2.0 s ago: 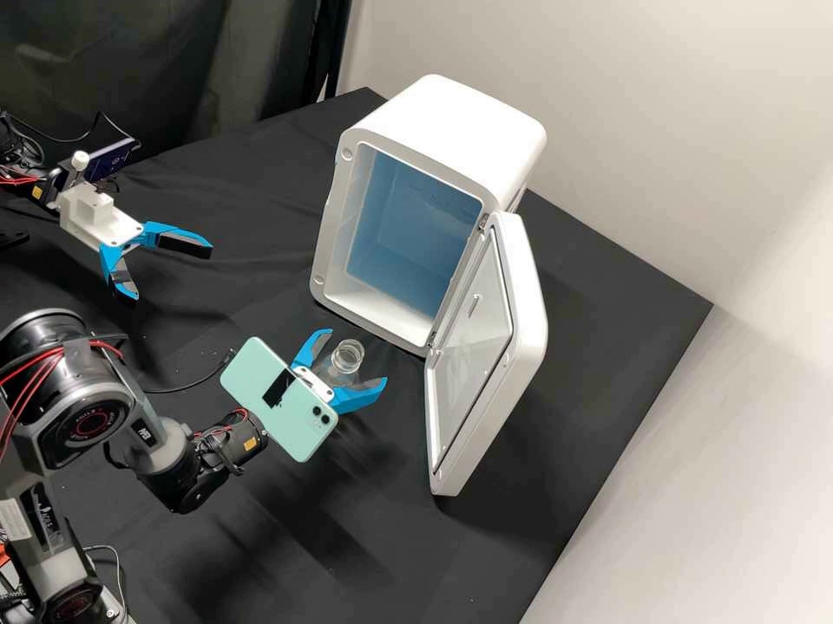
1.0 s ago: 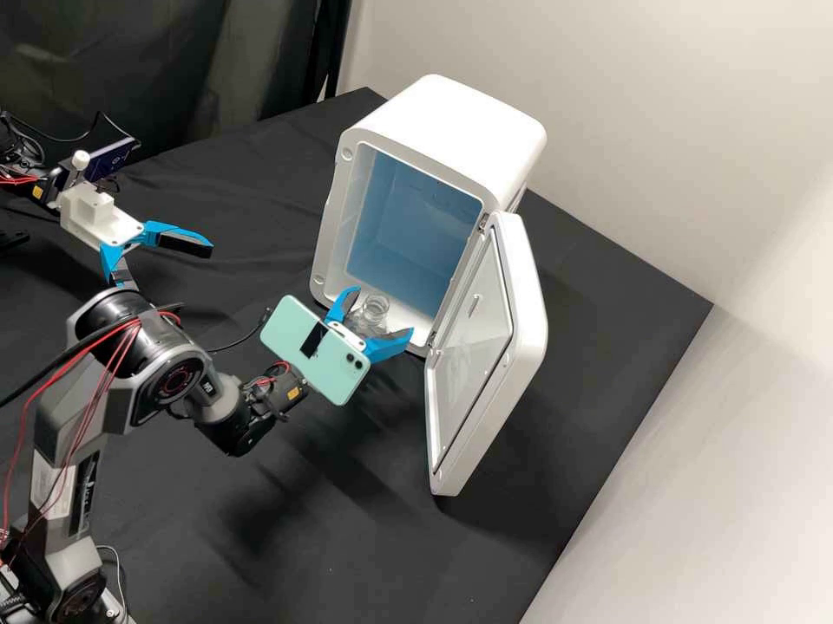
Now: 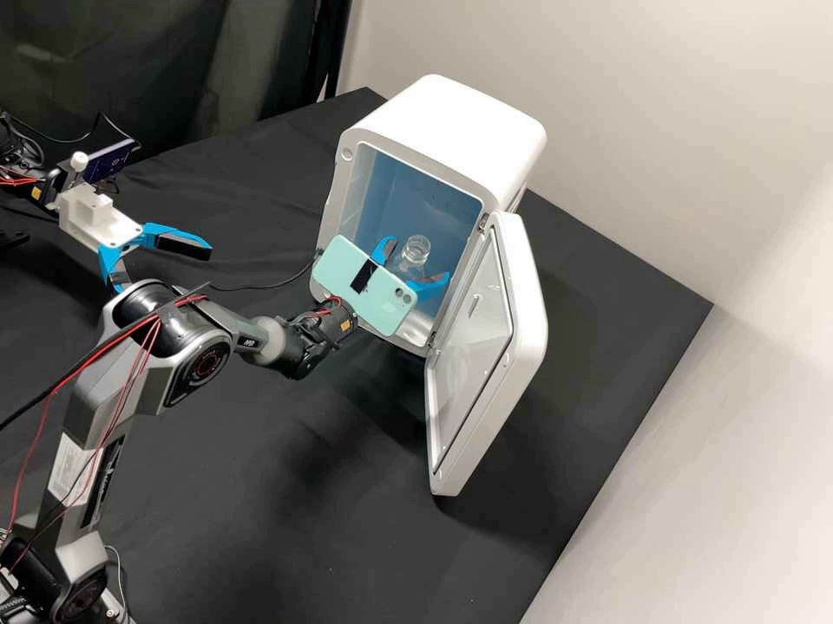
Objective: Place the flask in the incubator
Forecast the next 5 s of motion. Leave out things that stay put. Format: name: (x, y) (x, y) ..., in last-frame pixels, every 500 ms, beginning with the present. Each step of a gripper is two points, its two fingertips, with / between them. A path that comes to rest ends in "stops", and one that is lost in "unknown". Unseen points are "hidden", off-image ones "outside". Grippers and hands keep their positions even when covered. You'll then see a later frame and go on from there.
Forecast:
clear glass flask: (407, 272) (409, 264) (415, 260) (415, 263) (415, 262) (418, 251) (419, 248) (414, 257) (408, 266) (404, 278) (404, 278)
robot's left gripper: (127, 293)/(202, 247) (128, 292)/(202, 247) (145, 283)/(209, 237) (159, 276)/(214, 226) (162, 279)/(217, 229) (162, 279)/(217, 229) (162, 279)/(217, 230) (162, 281)/(217, 232) (169, 281)/(220, 231) (170, 281)/(221, 231) (182, 280)/(224, 227)
robot's right gripper: (425, 283) (430, 277) (431, 276) (431, 277) (434, 263) (429, 282) (424, 288) (422, 297) (433, 281) (434, 296) (435, 297)

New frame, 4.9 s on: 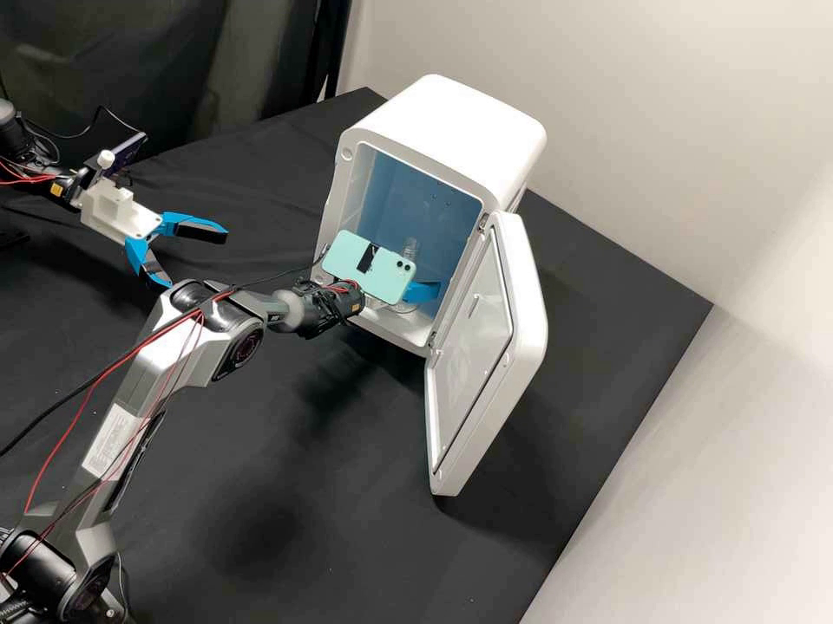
robot's left gripper: (162, 281)/(217, 232) (169, 281)/(220, 230) (170, 281)/(221, 231) (182, 280)/(224, 227) (182, 280)/(224, 227) (183, 279)/(224, 225) stops

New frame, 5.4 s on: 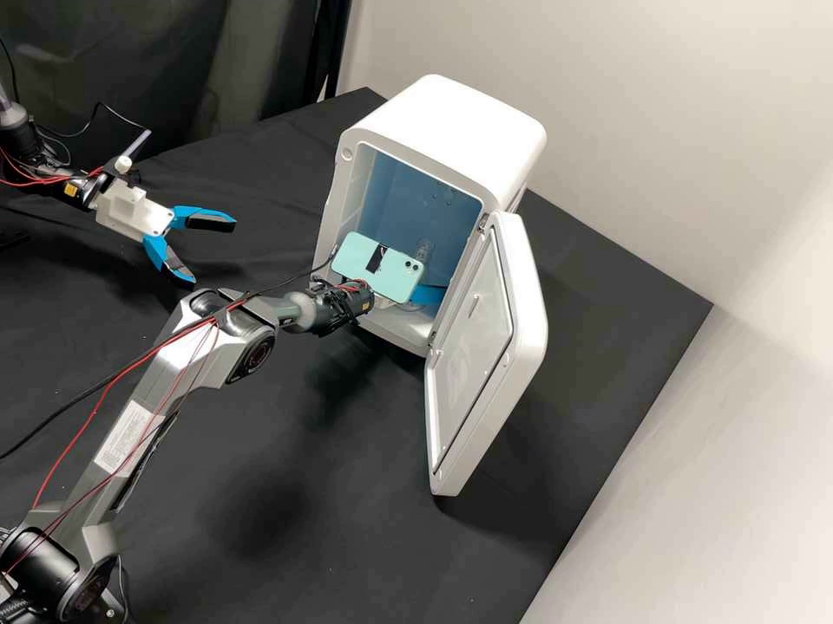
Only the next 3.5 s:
robot's right gripper: (424, 296) (425, 291) (426, 286) (427, 268) (425, 264) (410, 274) (379, 290) (339, 351)

